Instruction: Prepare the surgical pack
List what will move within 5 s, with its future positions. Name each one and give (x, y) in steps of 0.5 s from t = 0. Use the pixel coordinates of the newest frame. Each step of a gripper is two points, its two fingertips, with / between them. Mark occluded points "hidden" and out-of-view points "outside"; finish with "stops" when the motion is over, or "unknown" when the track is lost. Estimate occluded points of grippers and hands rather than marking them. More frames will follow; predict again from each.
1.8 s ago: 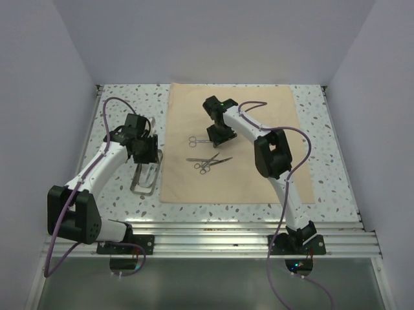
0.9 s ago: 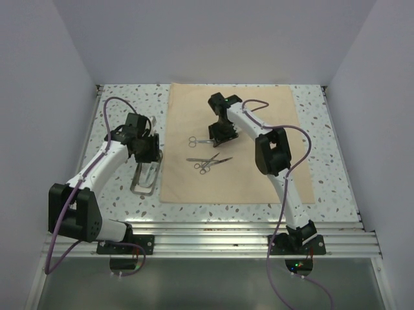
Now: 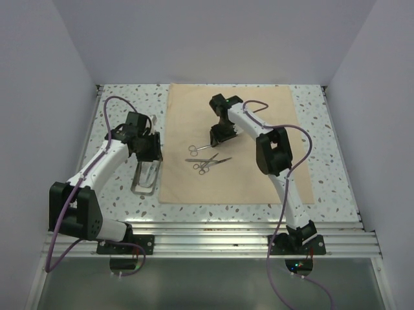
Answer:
long steel forceps: (202, 148) (202, 149) (203, 142) (202, 149) (197, 155) (153, 169) (145, 175) (148, 180) stops
robot's left gripper: (153, 160)/(162, 159) (164, 153)/(173, 152) (175, 144)/(184, 143) (195, 149)/(204, 149) (203, 149)/(203, 149) (158, 160)/(158, 160) (146, 168)/(147, 168) (142, 173)/(150, 174) (146, 170)/(154, 170) (147, 170)/(156, 170) (149, 166)/(158, 166)
robot's right gripper: (213, 145)/(213, 147) (214, 143)/(215, 144) (210, 130)/(211, 131) (206, 135)/(208, 135) (203, 139)/(208, 141) (206, 142)/(225, 139) (210, 150)/(225, 140) (202, 166)/(209, 153) (199, 163)/(202, 156) (197, 165)/(200, 159) (198, 163)/(199, 161)

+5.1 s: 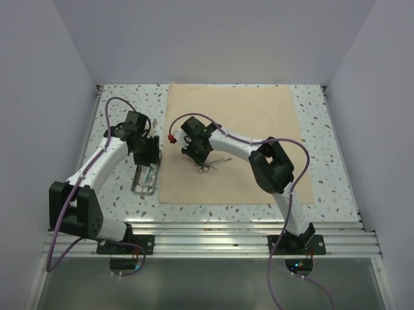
flat steel tweezers: (202, 162) (200, 153) (187, 147) (182, 148) (167, 147) (144, 165) (139, 172) stops
robot's left gripper: (151, 165)/(160, 164) (166, 156)/(175, 154) (176, 154)/(183, 150) (180, 155)/(185, 152) (170, 152)/(170, 152) (148, 167)/(148, 167) (143, 171)/(150, 171) (146, 163)/(154, 163) (148, 161)/(155, 161) (149, 160)/(157, 160) (160, 156)/(168, 156)
robot's right gripper: (199, 162)/(200, 161) (196, 151)/(198, 151) (184, 142)/(186, 142) (180, 143)/(182, 143) (180, 139)/(199, 144) (209, 142)/(222, 149) (223, 152)/(230, 156) (220, 153)/(225, 157) (218, 157)/(222, 160) (219, 158)/(220, 159) (218, 157)/(218, 157)

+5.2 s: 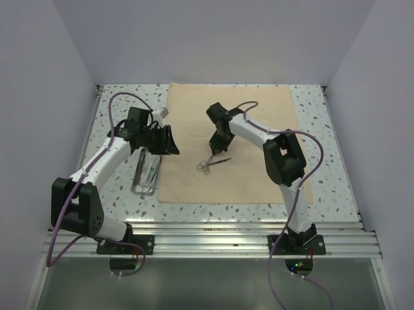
small steel forceps: (208, 161) (204, 153) (189, 156) (159, 164) (148, 171) (149, 172) stops
robot's left gripper: (171, 153)/(179, 152) (189, 155)/(196, 153) (198, 158)/(198, 158) (158, 161)/(158, 161) (149, 169)/(150, 169) (144, 170)/(153, 169) (143, 169)/(152, 168) (149, 171)/(150, 171) (148, 171)/(148, 171) (139, 172)/(148, 171) (146, 166)/(153, 165)
robot's right gripper: (215, 153)/(215, 153) (208, 142)/(208, 142) (198, 142)/(201, 143) (202, 138)/(210, 141) (204, 144)/(212, 147) (211, 154)/(218, 158) (213, 154)/(221, 158) (213, 153)/(220, 157) (214, 153)/(221, 158) (215, 154)/(222, 158) (223, 155)/(230, 159)

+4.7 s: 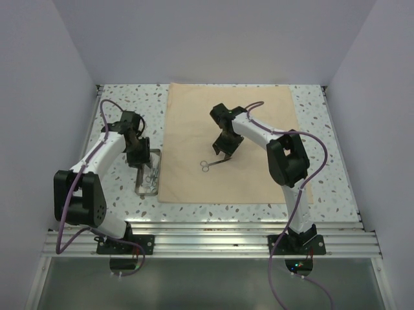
steel scissors: (215, 164) (215, 164) (215, 164) (217, 168) (214, 163) (211, 163) (209, 163) (210, 163) (155, 156) (146, 173) (148, 176)
robot's left gripper: (143, 168)/(151, 167) (148, 166)/(155, 164) (149, 164)/(156, 163) (156, 161)/(163, 160) (186, 157)/(193, 156) (202, 160)/(209, 158) (210, 161)/(214, 160) (212, 162)/(212, 162) (159, 155)/(159, 155) (149, 168)/(149, 168) (146, 169)/(152, 168)
robot's right gripper: (219, 154)/(226, 159) (225, 154)/(231, 159) (229, 156)/(232, 159) (230, 158)/(230, 158) (225, 150)/(225, 150) (222, 148)/(222, 148) (219, 148)/(219, 148) (217, 147)/(219, 147) (219, 143)/(227, 145) (222, 150)/(229, 152) (223, 151)/(230, 153)

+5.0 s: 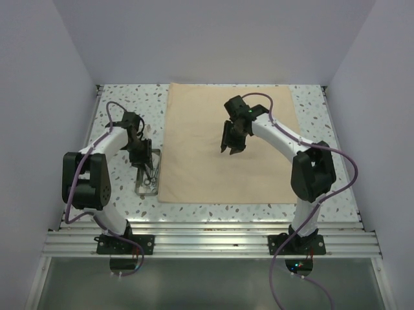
long steel forceps: (150, 181) (150, 181) (150, 181) (150, 181) (153, 169) (178, 157) (211, 153) (234, 148) (233, 151) (229, 152) (221, 155)
flat steel tweezers: (141, 172) (141, 172) (141, 172) (141, 172) (143, 163) (168, 153) (201, 150) (223, 147) (223, 150) (219, 153) (212, 158)
small steel forceps: (152, 172) (152, 172) (152, 172) (152, 171) (153, 161) (176, 151) (209, 147) (230, 144) (229, 147) (225, 148) (217, 153)
steel scissors: (148, 176) (148, 176) (148, 176) (148, 175) (150, 166) (175, 157) (209, 153) (231, 148) (231, 150) (226, 152) (218, 156)
metal instrument tray: (148, 172) (148, 172) (148, 172) (148, 172) (150, 161) (173, 150) (206, 147) (226, 143) (226, 147) (222, 149) (214, 153)
beige wrapping cloth: (235, 145) (235, 145) (235, 145) (235, 145) (235, 145) (235, 145) (235, 145) (235, 145) (235, 145) (229, 147) (215, 153)
robot's left gripper: (146, 169)/(152, 168) (142, 164)/(152, 163) (134, 167)/(141, 166) (138, 171)/(138, 171) (136, 165)/(136, 165) (161, 152)/(161, 152) (202, 150)/(202, 150) (220, 148)/(220, 148) (205, 143)/(210, 139) (190, 126)/(190, 126) (169, 153)/(169, 153)
robot's right gripper: (223, 151)/(230, 153) (221, 154)/(231, 154) (212, 153)/(222, 154) (215, 160)/(224, 159) (215, 158)/(224, 158) (228, 147)/(237, 149) (249, 146)/(258, 150) (253, 146)/(262, 150) (252, 147)/(260, 152) (258, 147)/(258, 147) (239, 144)/(240, 144)

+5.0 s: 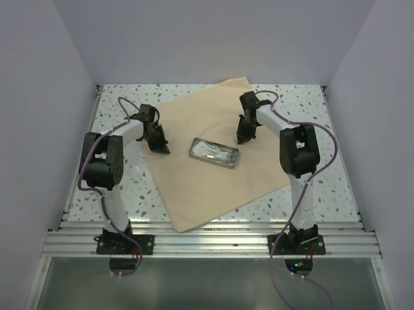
long steel forceps: (221, 155) (217, 159) (217, 161) (217, 161) (217, 161) (217, 161) (216, 161) (214, 161) stops
flat steel tweezers: (212, 158) (210, 163) (210, 166) (210, 166) (209, 166) (209, 166) (209, 166) (206, 165) stops
small steel forceps: (217, 152) (213, 157) (213, 159) (213, 160) (213, 160) (212, 160) (212, 159) (210, 159) stops
steel scissors: (218, 156) (215, 159) (215, 162) (215, 162) (215, 162) (214, 162) (214, 162) (212, 161) stops
metal instrument tray: (214, 153) (210, 158) (210, 160) (210, 160) (210, 160) (210, 160) (209, 160) (207, 159) stops
beige wrapping cloth: (215, 153) (209, 159) stops
robot's left gripper: (169, 153)/(169, 153) (166, 169)/(166, 169) (164, 169)/(166, 169) (171, 167)/(175, 165) (178, 162)/(182, 162) (180, 159)/(185, 159) (182, 155)/(186, 154) (185, 151)/(188, 150) (186, 150)/(189, 149) (184, 147)/(189, 146) (177, 142)/(185, 141)
robot's right gripper: (239, 144)/(240, 144) (231, 144)/(232, 144) (231, 145)/(234, 146) (237, 150)/(246, 151) (231, 157)/(239, 157) (230, 159)/(234, 160) (230, 160)/(233, 161) (229, 160)/(231, 161) (229, 160)/(231, 160) (227, 157)/(231, 159) (225, 152)/(244, 156)

